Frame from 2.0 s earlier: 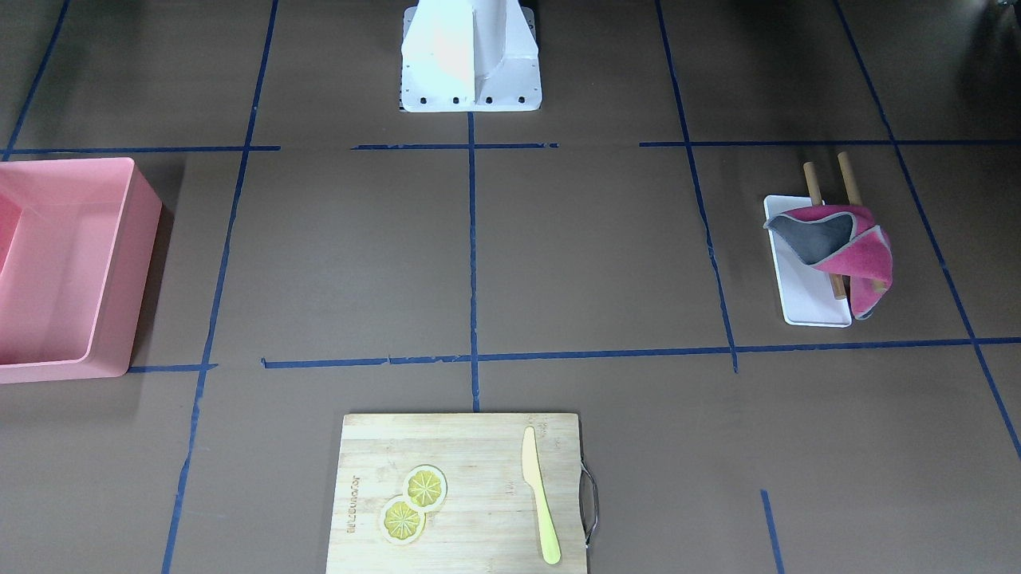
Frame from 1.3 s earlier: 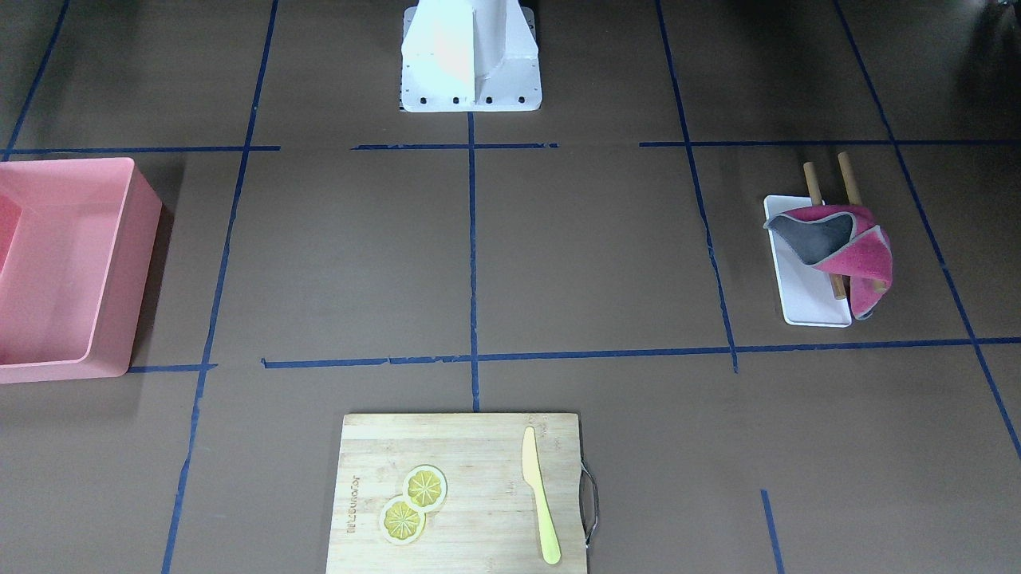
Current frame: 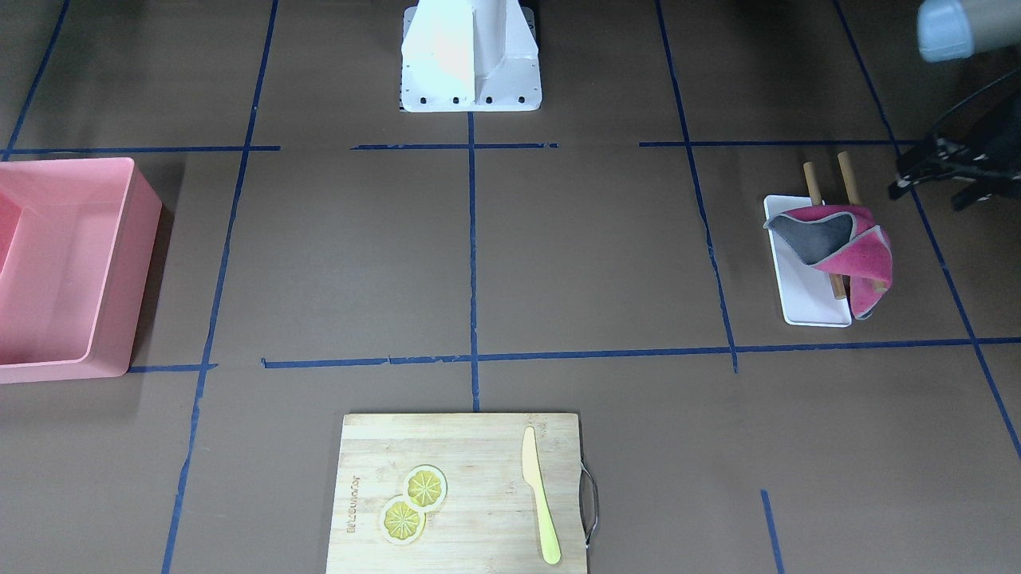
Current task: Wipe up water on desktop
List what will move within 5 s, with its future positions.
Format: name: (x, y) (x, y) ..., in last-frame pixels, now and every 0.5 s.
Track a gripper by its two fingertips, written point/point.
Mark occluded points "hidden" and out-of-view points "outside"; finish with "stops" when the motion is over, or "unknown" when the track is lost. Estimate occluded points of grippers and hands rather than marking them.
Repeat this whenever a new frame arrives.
pink and grey cloth: (842, 250) (842, 250) (837, 250) (830, 250) (825, 249) (821, 244) (798, 232) (685, 216) (572, 200) (506, 195) (471, 197)
robot's left gripper: (946, 207)/(887, 197) (902, 225)/(841, 218) (892, 235)/(831, 229) (878, 244)/(835, 240) (851, 246)/(847, 245) (841, 236)/(836, 236) (780, 216)/(776, 216) (664, 196)/(661, 196) (580, 181)/(577, 181) (523, 187)/(520, 187) (487, 188)/(484, 188)
robot's right gripper: outside outside outside outside outside outside outside outside (74, 198)/outside (256, 200)/(177, 225) (372, 181)/(298, 207)

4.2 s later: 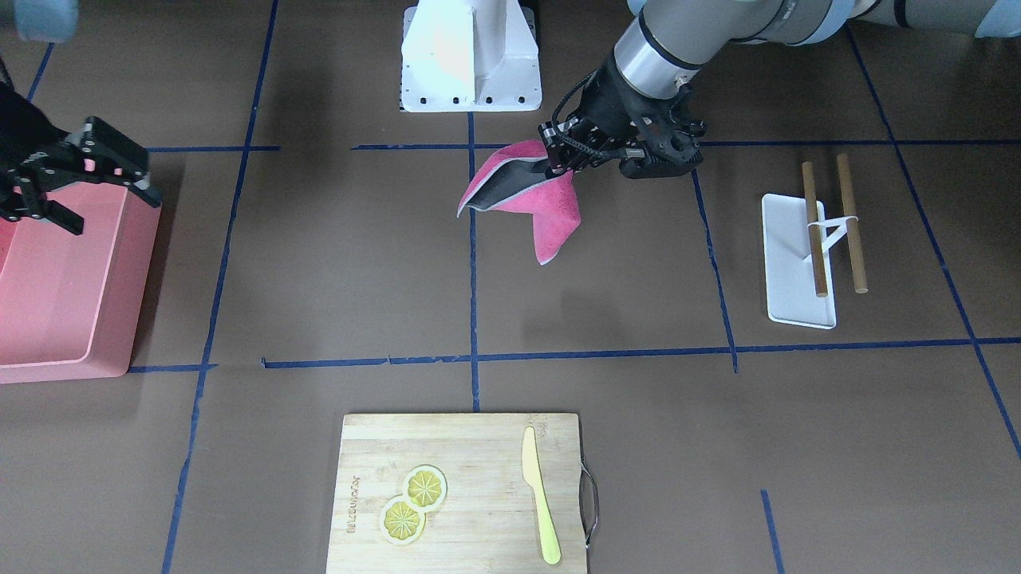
pink and grey cloth: (526, 193) (491, 196) (462, 198) (447, 199) (431, 200) (418, 199) (410, 189) (405, 186) (401, 188) (396, 189) (372, 181)
robot's left gripper: (554, 181)/(551, 181) (505, 188)/(502, 188) (482, 189)/(479, 189) (467, 195)/(464, 195) (458, 197)/(455, 197) (441, 185)/(438, 185) (433, 174)/(430, 174) (428, 168)/(424, 168) (422, 163)/(419, 163) (421, 161)/(418, 161) (440, 160)/(402, 156)
robot's right gripper: (143, 203)/(64, 231) (312, 190)/(235, 214) (393, 179)/(321, 206) (410, 178)/(339, 205) (426, 159)/(358, 191) (432, 157)/(369, 188) (434, 157)/(373, 187) (433, 161)/(384, 185) (426, 165)/(402, 177) (414, 171)/(408, 174) (385, 167)/(382, 168)

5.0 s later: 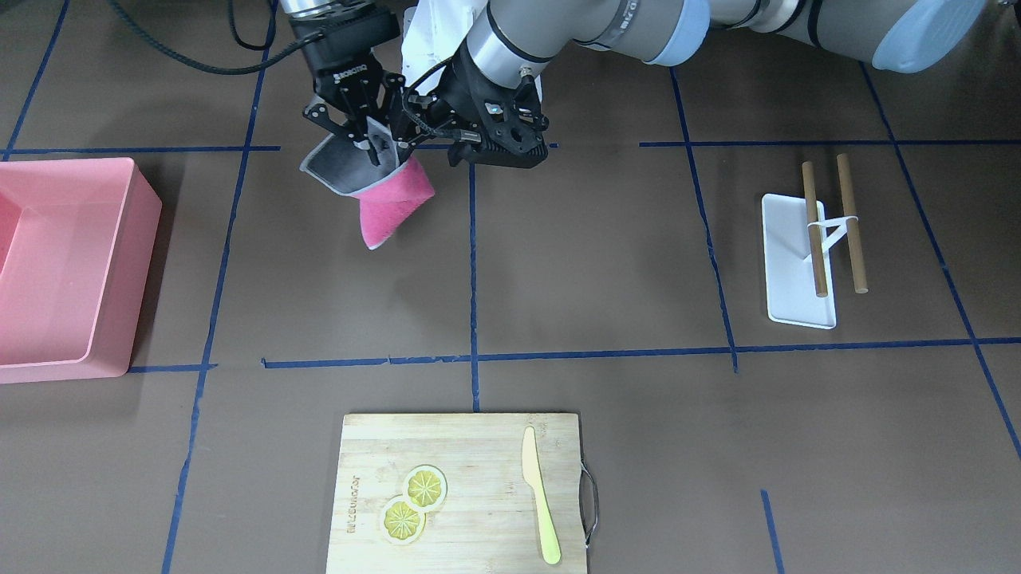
pink and grey cloth: (370, 180) (312, 179) (353, 203) (407, 231) (425, 247) (379, 243) (333, 238) (386, 239) (391, 243) (307, 244) (229, 238)
robot's left gripper: (445, 160)/(399, 156) (508, 194)/(442, 189) (645, 234)/(581, 223) (750, 263)/(685, 250) (872, 279)/(801, 262) (921, 277)/(849, 258) (944, 277)/(871, 259) outside/(953, 249) outside stops
robot's right gripper: (380, 166)/(377, 168) (317, 170)/(314, 171) (330, 196)/(327, 197) (419, 223)/(416, 224) (441, 250)/(439, 250) (291, 232)/(288, 232) (312, 228)/(309, 228) (433, 231)/(430, 231) (401, 238)/(399, 238) (287, 239)/(284, 239) (224, 226)/(221, 226)

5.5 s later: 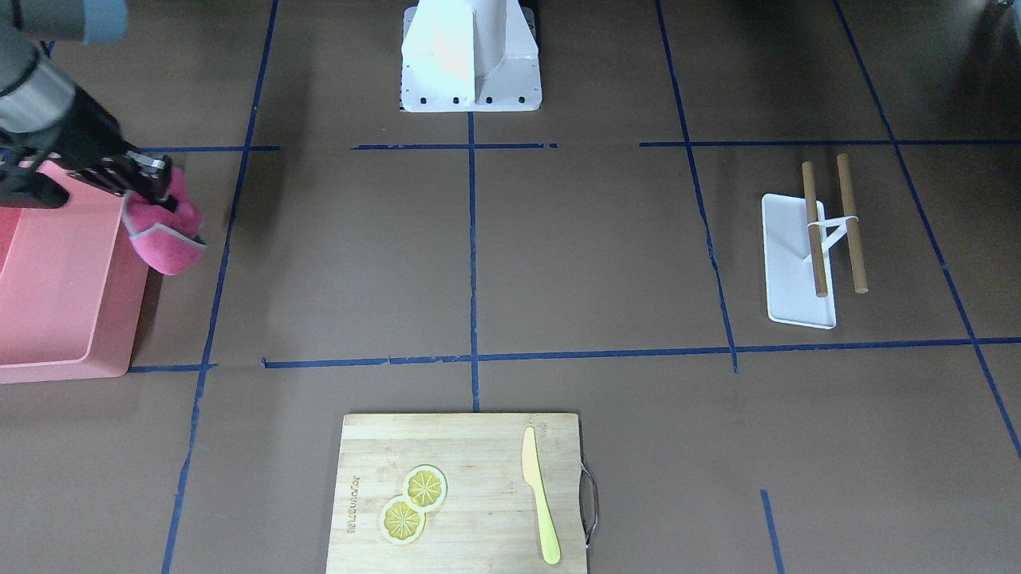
pink and grey cloth: (163, 226) (106, 247) (49, 268) (33, 283) (61, 290) stops
robot's right gripper: (63, 208)/(60, 208) outside outside (13, 271)/outside outside outside outside stops

